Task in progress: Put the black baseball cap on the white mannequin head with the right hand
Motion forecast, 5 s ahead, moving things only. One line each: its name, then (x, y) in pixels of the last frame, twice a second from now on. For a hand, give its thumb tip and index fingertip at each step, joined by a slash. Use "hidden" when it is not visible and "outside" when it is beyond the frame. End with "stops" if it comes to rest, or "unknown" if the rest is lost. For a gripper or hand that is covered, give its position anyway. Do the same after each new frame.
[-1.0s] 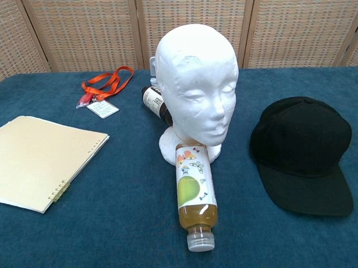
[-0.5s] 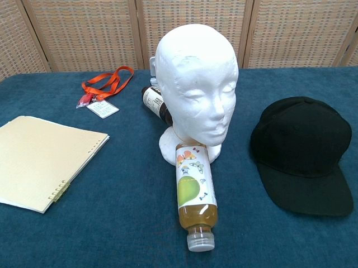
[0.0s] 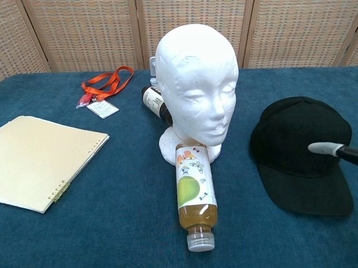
black baseball cap: (302, 155) (302, 155) (302, 155) (298, 149) (289, 130) (286, 115) (290, 96) (297, 80) (291, 61) (292, 23) (244, 12)
white five-fingered robot hand: (357, 207)/(309, 147) (332, 232)/(303, 192) (320, 226)/(301, 192) (310, 212)/(293, 179) (303, 177)/(291, 160) (303, 151)/(294, 141) (312, 104)/(305, 97) (321, 48)/(317, 43) (328, 0)/(323, 0) outside outside

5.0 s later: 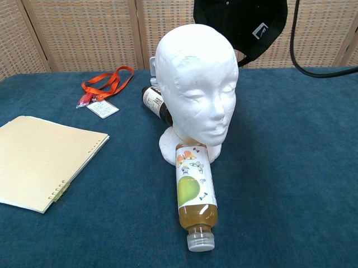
black baseball cap: (244, 12) (214, 22) (182, 29) (193, 38) (205, 44) (212, 48) (217, 52) (215, 54) stops
white five-fingered robot hand: outside outside outside outside (236, 5)/(230, 3) (248, 14)/(242, 8) (258, 32)/(249, 16) (272, 61)/(255, 20) (277, 56)/(258, 0) (347, 55)/(341, 0) outside

